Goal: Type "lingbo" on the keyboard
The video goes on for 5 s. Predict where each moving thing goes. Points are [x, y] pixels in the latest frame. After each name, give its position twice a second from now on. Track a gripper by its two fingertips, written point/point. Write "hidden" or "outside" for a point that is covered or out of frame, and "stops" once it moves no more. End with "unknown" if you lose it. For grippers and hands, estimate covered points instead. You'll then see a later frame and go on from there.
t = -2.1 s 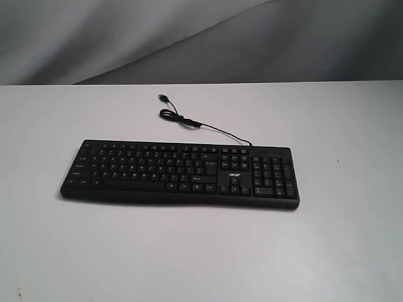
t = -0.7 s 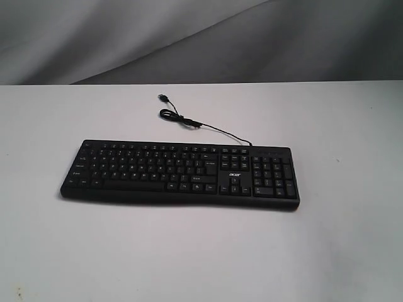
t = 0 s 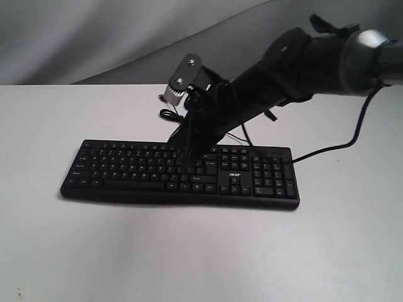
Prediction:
robot's right gripper: [174, 143]/[174, 143] [166, 155]/[166, 155] [168, 165]/[168, 165] [166, 165]/[166, 165] [166, 165]/[166, 165] [167, 167]/[167, 167] [165, 170]/[165, 170] [154, 159]/[154, 159] [156, 161]/[156, 161] [143, 164]/[143, 164] [139, 175]/[139, 175]

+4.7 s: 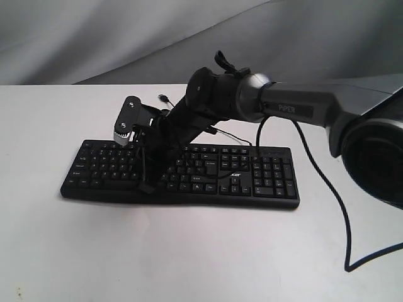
robot's right gripper: [137, 171]/[137, 171] [139, 175]/[139, 175] [138, 173]/[138, 173] [124, 161]/[124, 161] [124, 163]/[124, 163] [125, 164]/[125, 164] [127, 167]/[127, 167] [130, 172]/[130, 172] [129, 174]/[129, 174] [156, 153]/[156, 153] [163, 156]/[163, 156]

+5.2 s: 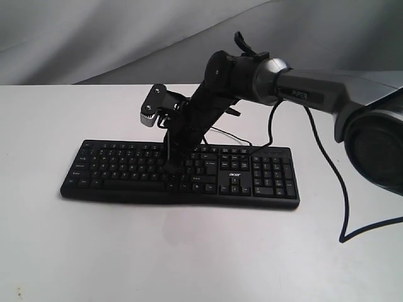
robot's right gripper: [164, 158]/[164, 158] [165, 158]/[165, 158] [164, 158]/[164, 158] [163, 158]/[163, 158] [163, 157]/[163, 157] [164, 161]/[164, 161] [160, 136]/[160, 136] outside outside outside outside

